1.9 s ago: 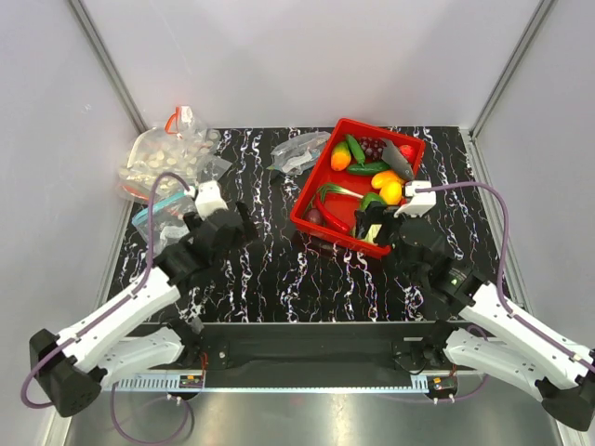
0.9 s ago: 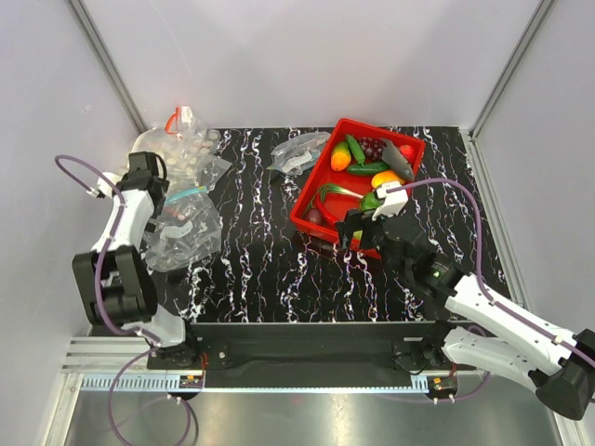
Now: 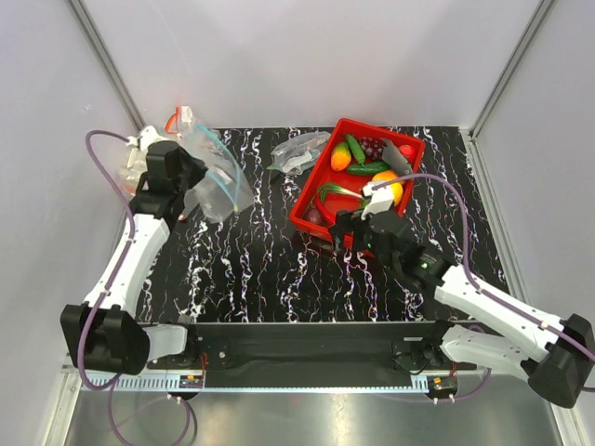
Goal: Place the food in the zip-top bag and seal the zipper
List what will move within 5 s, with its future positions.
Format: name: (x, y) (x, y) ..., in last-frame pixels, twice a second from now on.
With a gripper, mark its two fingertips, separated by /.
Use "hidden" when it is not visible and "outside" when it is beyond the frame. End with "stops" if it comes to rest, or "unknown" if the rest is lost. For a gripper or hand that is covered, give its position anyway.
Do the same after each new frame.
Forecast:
clear zip-top bag with blue zipper: (217, 177) (275, 195) (273, 200) (281, 198) (283, 199) (274, 202) (256, 201) (255, 201) (256, 202) (260, 202) (266, 202)
green onion: (337, 192) hidden hidden hidden hidden hidden (337, 192) (338, 192) (336, 188) (337, 178) (333, 181)
robot's left gripper: (202, 163)/(202, 163) (266, 180)/(266, 180) (275, 185)/(275, 185) (269, 185)/(295, 191) (277, 195)/(285, 196) (267, 196)/(267, 196) (251, 196)/(251, 196) (251, 198)/(251, 198) (253, 198)/(253, 198) (260, 197)/(260, 197) (262, 196)/(262, 196)
robot's right gripper: (330, 228)/(361, 220) (297, 211)/(324, 204) (297, 203)/(308, 201) (299, 199)/(299, 199) (299, 199)/(299, 199) (302, 194)/(328, 195) (328, 184)/(354, 185) (333, 201)/(353, 189) (344, 190)/(345, 190) (353, 158)/(353, 158) (345, 186)/(345, 186)

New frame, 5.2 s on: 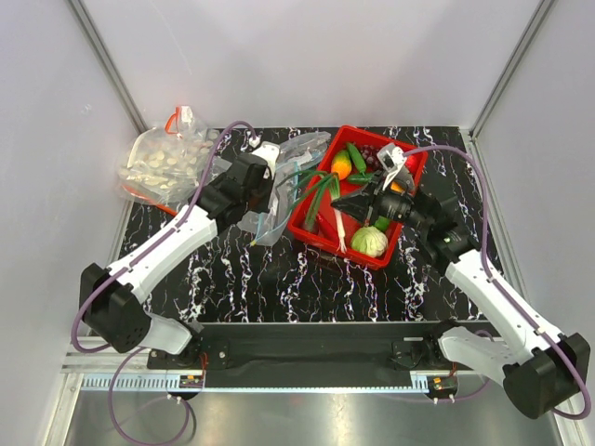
clear zip-top bag with blue zipper: (270, 202) (276, 199) (277, 203) (272, 217) (270, 233) (273, 252) (274, 255) (269, 254) (266, 227) (273, 219) (260, 216)
green onion: (322, 199) (302, 213) (288, 211) (288, 199) (286, 198) (281, 219) (285, 220) (292, 213) (316, 202) (330, 204) (328, 200)
robot's left gripper: (264, 197)/(264, 197) (271, 194)/(271, 194) (274, 191)/(274, 191) (282, 192)/(282, 192) (298, 209)/(298, 209) (294, 209)/(294, 209) (298, 210)/(298, 210) (291, 212)/(291, 212) (295, 222)/(295, 222) (271, 218)/(271, 218) (258, 215)/(258, 215)
robot's right gripper: (333, 201)/(333, 201) (308, 215)/(308, 215) (286, 212)/(286, 212) (283, 192)/(283, 192) (285, 198)/(285, 198) (281, 225)/(281, 225) (287, 224)/(288, 223) (295, 230)/(301, 227) (312, 227)/(319, 225) (321, 224)/(338, 219) (325, 215)/(340, 213)

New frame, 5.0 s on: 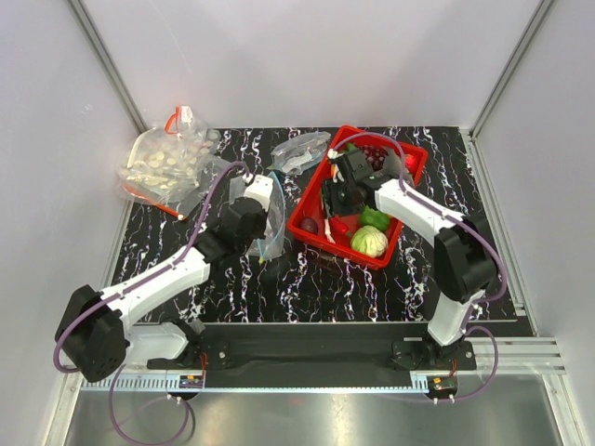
clear zip-top bag with blue zipper: (258, 216) (258, 210) (265, 211) (265, 224) (263, 234) (265, 247) (263, 262) (259, 269) (259, 269) (268, 273) (284, 277)
green onion: (328, 200) (329, 202) (325, 202) (309, 210) (300, 229) (299, 245) (296, 262) hidden hidden hidden hidden
robot's left gripper: (258, 214)/(258, 214) (259, 207)/(259, 207) (271, 206)/(271, 206) (281, 212)/(281, 212) (287, 215)/(287, 215) (297, 229)/(297, 229) (300, 243)/(300, 243) (299, 253)/(299, 253) (305, 261)/(305, 261) (318, 266)/(318, 266) (334, 284)/(334, 284)
robot's right gripper: (324, 217)/(339, 215) (325, 229)/(325, 229) (330, 219)/(330, 219) (307, 239)/(307, 239) (305, 251)/(305, 251) (309, 260)/(309, 260) (307, 278)/(307, 278) (300, 287)/(300, 287) (290, 281)/(290, 281) (303, 287)/(303, 287) (312, 301)/(312, 301)

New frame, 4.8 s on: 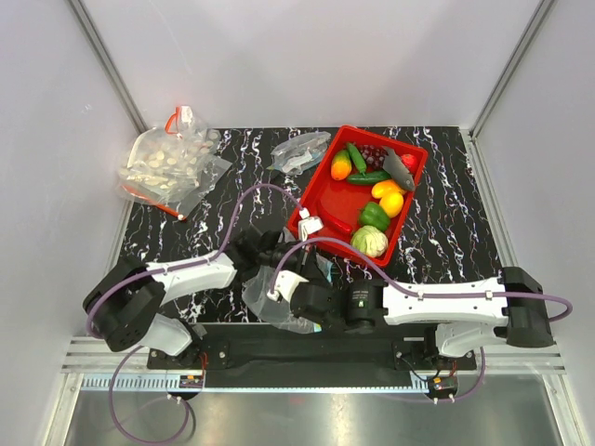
clear zip-top bag with blue zipper: (284, 283) (284, 265) (286, 257) (290, 251) (303, 251) (331, 253) (311, 255) (293, 257) (286, 252) (267, 224) (249, 232)
green onion: hidden hidden hidden hidden hidden (325, 288) (323, 275) (309, 272) (299, 262) (269, 250) (244, 238)
robot's left gripper: (332, 286)/(332, 286) (329, 283)/(329, 283) (331, 284)/(331, 284) (324, 280)/(324, 280) (331, 276)/(331, 276) (331, 284)/(331, 284) (320, 262)/(320, 262) (310, 262)/(310, 262) (290, 245)/(290, 245) (256, 226)/(256, 226) (210, 224)/(210, 224)
robot's right gripper: (314, 305)/(314, 305) (308, 300)/(308, 300) (306, 293)/(306, 293) (311, 287)/(311, 287) (300, 289)/(303, 282) (310, 299)/(323, 280) (336, 286)/(357, 279) (314, 267)/(333, 266) (313, 253)/(313, 253) (291, 218)/(291, 218) (273, 234)/(273, 234)

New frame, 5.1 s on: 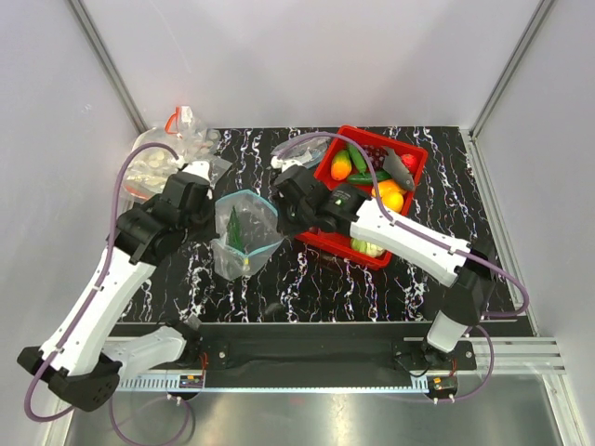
clear zip-top bag with blue zipper: (244, 234) (259, 229) (264, 228) (250, 219) (236, 214) (240, 217) (248, 220) (250, 222) (254, 221) (259, 218) (259, 220)
green onion: (237, 235) (252, 227) (260, 224) (245, 220) (226, 219) (231, 221) (243, 223) (246, 224) (249, 224) (253, 221) (256, 218)
dark purple round fruit: hidden (309, 226) (309, 226) (309, 226) (309, 226) (309, 226) (313, 223) (321, 214) (304, 213) (266, 225) (258, 231)
robot's left gripper: (212, 226)/(212, 226) (224, 218)/(224, 218) (223, 213)/(223, 213) (206, 206)/(206, 206) (209, 199)/(209, 199) (220, 206)/(220, 206) (226, 207)/(226, 207) (235, 210)/(235, 210) (242, 202)/(242, 202) (245, 199)/(245, 199) (236, 204)/(236, 204)
robot's right gripper: (280, 229)/(280, 229) (297, 219)/(324, 213) (306, 214)/(333, 208) (299, 219)/(319, 209) (306, 219)/(331, 213) (304, 231)/(327, 225) (311, 231)/(328, 227) (318, 226)/(332, 222) (291, 219)/(304, 208) (260, 221)/(283, 203) (307, 192)/(331, 182)

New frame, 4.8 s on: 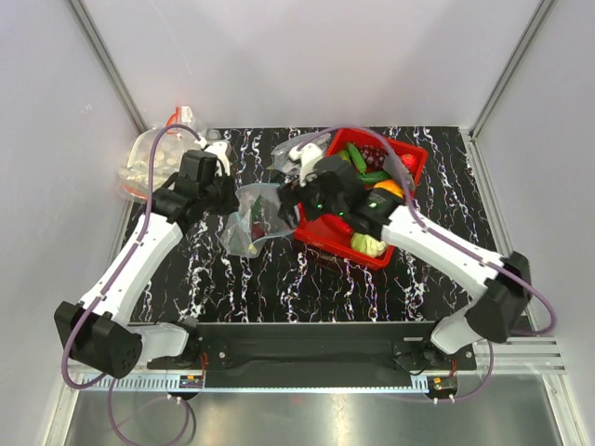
red chili pepper: (335, 220) (335, 220) (335, 220) (336, 221) (336, 207) (319, 216) (293, 230) (273, 207) (265, 227) (263, 234) (263, 235)
robot's left gripper: (237, 202)/(237, 202) (236, 202)/(236, 202) (243, 206)/(243, 206) (244, 205)/(244, 205) (245, 207)/(245, 207) (245, 207)/(245, 207) (244, 206)/(244, 206) (248, 207)/(248, 207) stops
robot's right gripper: (281, 213)/(306, 196) (331, 202)/(350, 196) (327, 220)/(345, 214) (332, 222)/(337, 220) (328, 205)/(333, 203) (313, 218)/(316, 216) (289, 234)/(291, 234) (267, 201)/(272, 205) (273, 196)/(291, 199) (344, 217)/(375, 219) (351, 239)/(382, 240)

